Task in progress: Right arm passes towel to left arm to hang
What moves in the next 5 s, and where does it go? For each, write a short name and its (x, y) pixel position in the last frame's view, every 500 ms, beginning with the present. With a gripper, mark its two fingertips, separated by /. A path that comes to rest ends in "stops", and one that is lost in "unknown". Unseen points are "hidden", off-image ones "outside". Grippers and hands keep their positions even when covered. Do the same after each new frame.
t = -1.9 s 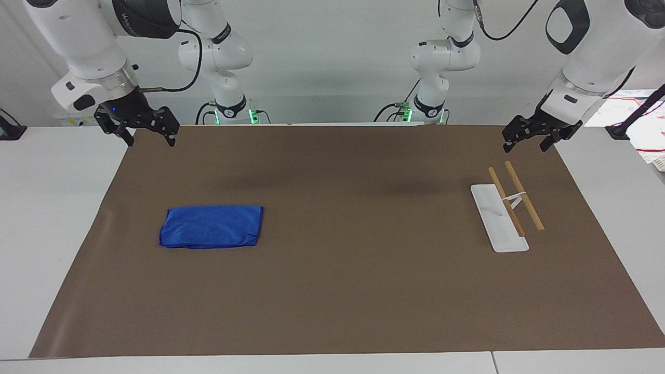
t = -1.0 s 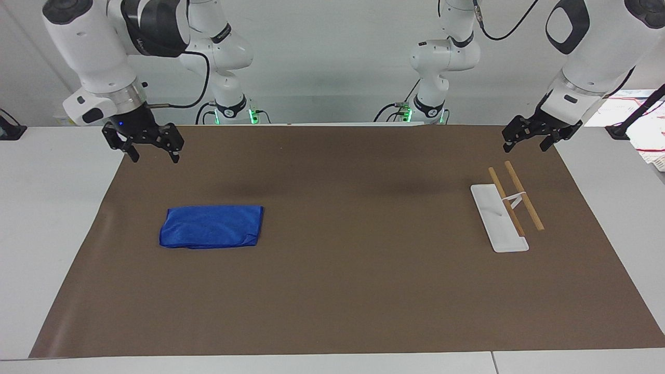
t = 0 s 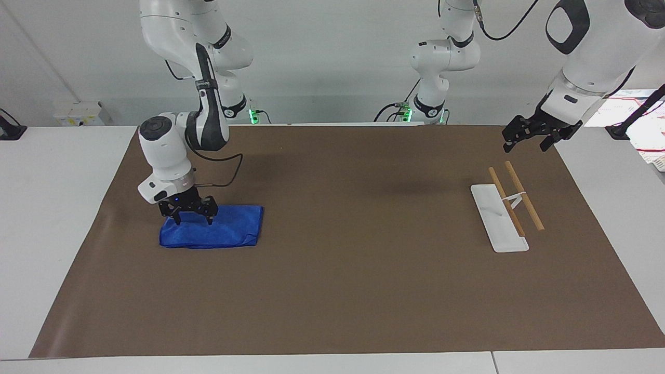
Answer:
blue towel: (211, 226) (210, 226) (216, 224) (212, 217) (263, 206) (313, 197) (356, 191) (377, 186) stops
robot's left gripper: (508, 149)/(542, 148) (508, 149)/(542, 148) (508, 149)/(542, 148) (508, 149)/(542, 148) (508, 149)/(542, 148) (510, 144)/(544, 143) (496, 144)/(531, 144) (495, 148)/(530, 148) (478, 156)/(502, 153) (438, 184)/(446, 171) (412, 194)/(412, 175)
robot's right gripper: (179, 222)/(208, 222) (188, 231)/(209, 230) (204, 227)/(205, 227) (197, 214)/(198, 214) (237, 200)/(239, 200) (302, 191)/(303, 192) (340, 186)/(341, 187) (364, 179)/(364, 180) (366, 179)/(367, 179) stops

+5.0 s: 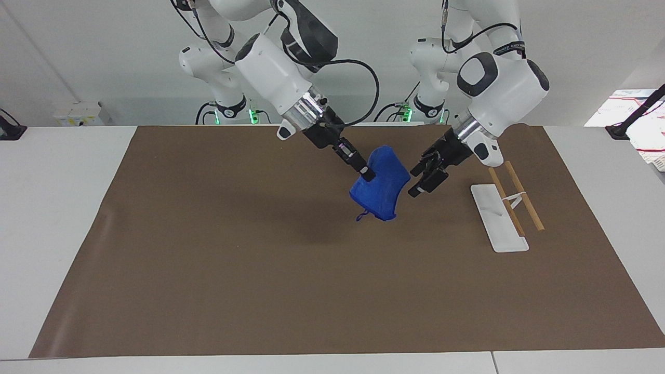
blue towel: (380, 184) (380, 184) (382, 185) (390, 191) (461, 213) (487, 212) (510, 210) (524, 207) (526, 206) (517, 211) (512, 214)
robot's left gripper: (413, 194)/(414, 175) (402, 196)/(400, 183) (405, 193)/(405, 192) (422, 195)/(422, 195) (468, 197)/(468, 197) (503, 194)/(504, 194) (549, 190)/(549, 190) (572, 185)/(572, 185) (576, 187)/(576, 186) (576, 189)/(575, 186) (580, 193)/(578, 177)
robot's right gripper: (370, 177)/(370, 177) (369, 178)/(370, 178) (368, 178)/(369, 179) (365, 179)/(368, 182) (299, 206)/(319, 211) (200, 208)/(230, 211) (145, 158)/(183, 161) (135, 138)/(173, 141) (138, 141)/(175, 144) (137, 148)/(175, 151) (138, 149)/(176, 151)

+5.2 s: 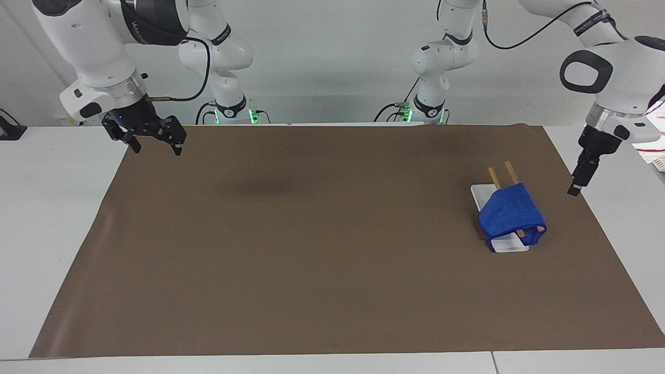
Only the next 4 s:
robot's left gripper: (573, 193)/(577, 177) (517, 195)/(535, 184) (492, 176)/(519, 171) (488, 162)/(519, 159) (489, 158)/(521, 155) (496, 156)/(528, 154) stops

